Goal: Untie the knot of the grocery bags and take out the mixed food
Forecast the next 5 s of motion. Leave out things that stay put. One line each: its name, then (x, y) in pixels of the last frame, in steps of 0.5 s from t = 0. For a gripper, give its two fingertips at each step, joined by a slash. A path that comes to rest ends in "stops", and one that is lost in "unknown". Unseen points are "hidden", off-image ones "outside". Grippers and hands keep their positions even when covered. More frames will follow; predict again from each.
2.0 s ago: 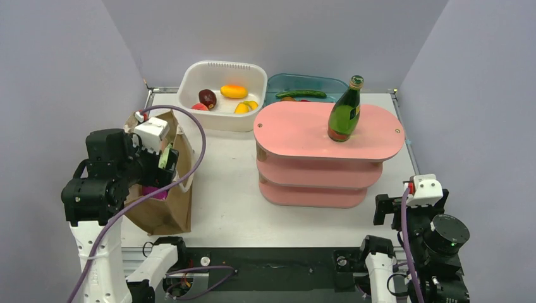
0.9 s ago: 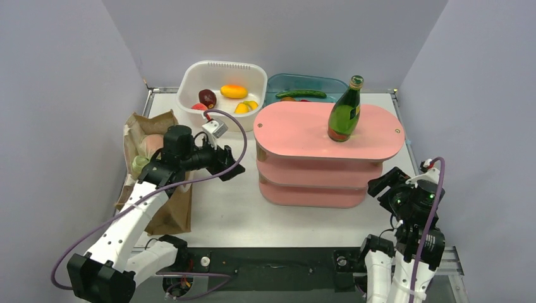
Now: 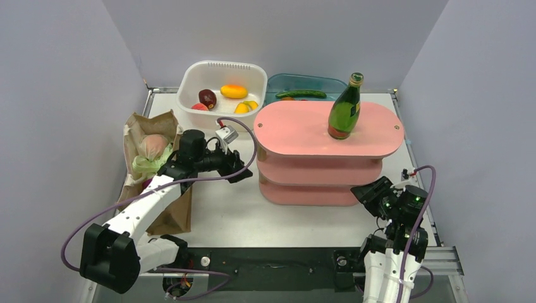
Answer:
pink three-tier shelf: (325, 150) (326, 146) (332, 142) (346, 135) (361, 126) (375, 116) (382, 107) (385, 101) stops
green glass bottle: (345, 110) (347, 104) (355, 98) (374, 87) (391, 75) (406, 62) (412, 51) (414, 43) (415, 39) stops
robot's left gripper: (244, 164)/(252, 173) (254, 162)/(261, 171) (269, 165)/(273, 175) (290, 162)/(294, 171) (309, 157)/(312, 166) (328, 152)/(332, 161) (339, 149)/(343, 157) (348, 146)/(352, 154) (353, 143)/(358, 152) (330, 140)/(336, 150) (312, 148)/(321, 160)
robot's right gripper: (353, 188)/(359, 194) (361, 179)/(367, 184) (372, 169)/(377, 175) (388, 157)/(392, 163) (398, 141)/(402, 147) (410, 124)/(414, 129) (413, 111)/(417, 116) (411, 100)/(414, 105) (411, 95)/(414, 99) (416, 95)/(422, 103) (412, 117)/(427, 129)

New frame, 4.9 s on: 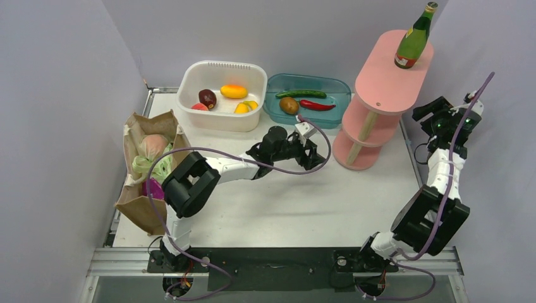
light green plastic bag: (154, 159) (154, 159) (154, 159) (158, 160) (164, 161) (167, 162) (167, 162) (169, 162) (167, 159) (164, 142) (165, 105)
robot's left gripper: (316, 146)/(325, 158) (279, 137)/(291, 150) (200, 126)/(218, 135) (126, 145)/(148, 149) (161, 186)/(178, 192) (156, 156)/(157, 156) (151, 159)/(166, 161) (165, 176)/(173, 176) (157, 153)/(159, 153) (142, 125)/(144, 125) (143, 80)/(145, 81)
robot's right gripper: (416, 110)/(429, 122) (401, 147)/(420, 157) (348, 170)/(367, 166) (323, 183)/(338, 170) (315, 183)/(328, 171) (313, 179)/(325, 168) (313, 178)/(325, 167) (313, 179)/(325, 169) (313, 177)/(325, 167) stops

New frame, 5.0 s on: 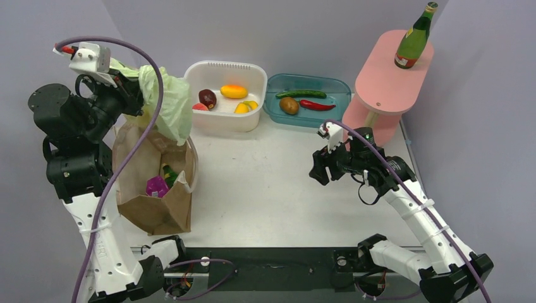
light green plastic bag: (165, 102) (263, 157) (265, 196) (255, 194) (254, 194) (254, 194) (259, 193) (268, 190) (268, 189) (271, 188) (273, 190)
robot's left gripper: (148, 78)/(150, 79) (250, 134)/(250, 135) (262, 195)/(262, 201) (240, 182)/(243, 197) (234, 179)/(238, 194) (231, 170)/(234, 187) (254, 180)/(255, 182) (234, 175)/(237, 183) (270, 177)/(271, 184) (234, 175)/(235, 176) (244, 190)/(244, 191)
robot's right gripper: (310, 174)/(322, 164) (323, 163)/(336, 155) (311, 178)/(324, 165) (278, 191)/(285, 172) (261, 186)/(262, 182) (271, 181)/(271, 179) (278, 181)/(278, 178) (298, 180)/(299, 179) (291, 178)/(292, 176) (318, 170)/(320, 168) (300, 178)/(314, 158)

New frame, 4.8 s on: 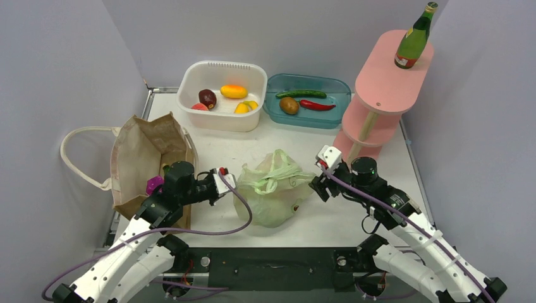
yellow bananas: hidden hidden hidden (282, 172) (282, 172) (278, 176) (271, 181) (267, 183) hidden (269, 180) (275, 178)
robot's left gripper: (237, 184)/(238, 186) (248, 188)/(248, 190) (237, 172)/(237, 173) (250, 147)/(253, 163) (278, 152)/(284, 166) (238, 168)/(239, 169) (231, 210)/(231, 212) (233, 204)/(233, 208) (230, 206)/(230, 210) (218, 217)/(218, 219) (221, 184)/(224, 201)
robot's right gripper: (309, 184)/(321, 168) (286, 185)/(292, 165) (296, 166)/(297, 164) (292, 154)/(293, 153) (288, 151)/(290, 151) (324, 151)/(325, 151) (316, 184)/(328, 180) (297, 179)/(312, 153) (275, 198)/(282, 178) (319, 165)/(324, 159) (313, 164)/(314, 162)

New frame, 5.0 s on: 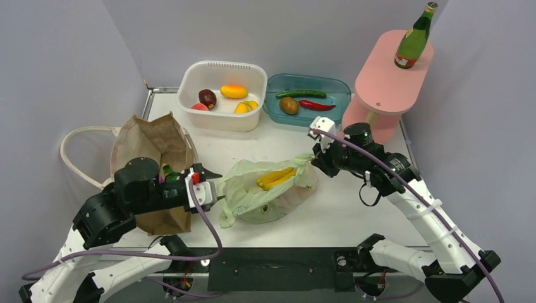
light green plastic bag: (268, 190) (268, 190) (277, 192) (274, 195) (272, 195) (274, 191) (280, 188) (281, 198) (280, 207) stops
yellow bananas: (276, 178) (277, 177) (281, 184) (276, 187) (276, 188) (280, 189) (285, 191) hidden hidden hidden (282, 199)
orange fruit: hidden hidden (298, 192) (295, 192) (294, 194) (295, 197) (296, 200) (293, 206) (291, 211) hidden hidden
robot's left gripper: (223, 176)/(226, 194) (257, 168)/(260, 182) (258, 148)/(259, 150) (263, 161)/(264, 162) (265, 157)/(266, 159) (259, 136)/(261, 141) (286, 178)/(285, 188) (244, 223)/(243, 227) (260, 212)/(259, 221) (273, 199)/(273, 207) (255, 197)/(255, 214)
robot's right gripper: (312, 162)/(313, 161) (311, 162)/(312, 160) (328, 180)/(330, 178) (311, 182)/(328, 157) (284, 192)/(295, 164) (296, 174)/(297, 172) (293, 180)/(294, 179) (309, 187)/(310, 186) (310, 200)/(311, 198) (309, 191)/(311, 190) (310, 193)/(311, 191)

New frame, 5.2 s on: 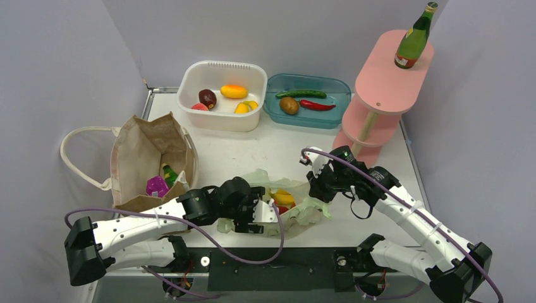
light green plastic bag: (277, 205) (276, 205) (276, 205) (277, 201) (279, 197) (279, 195) (277, 196) (271, 197) (266, 199) (265, 202) (255, 208)
green cabbage: hidden hidden hidden (280, 190) (279, 187) (277, 181) (275, 181) (274, 184) (273, 186) (274, 185) (286, 172)
yellow bananas: (282, 199) hidden hidden hidden hidden (281, 200) (278, 201) (276, 203) (274, 205) (268, 208) (262, 207)
red apple: (281, 212) (282, 211) (282, 211) hidden hidden hidden hidden hidden hidden hidden (260, 222)
robot's left gripper: (258, 200)/(257, 224) (268, 187)/(273, 210) (263, 195)/(266, 209) (278, 197)/(279, 201) (284, 185)/(285, 191) (279, 177)/(281, 185) (276, 182)/(277, 189) (276, 186)/(277, 193) (276, 191)/(276, 199) (274, 184)/(275, 199) (246, 181)/(250, 198)
robot's right gripper: (310, 194)/(311, 193) (310, 197)/(311, 195) (310, 197)/(311, 195) (310, 198)/(311, 196) (311, 197)/(312, 195) (313, 192)/(315, 189) (307, 191)/(316, 168) (283, 207)/(285, 178) (280, 199)/(281, 180) (280, 190)/(281, 185) (293, 173)/(296, 166)

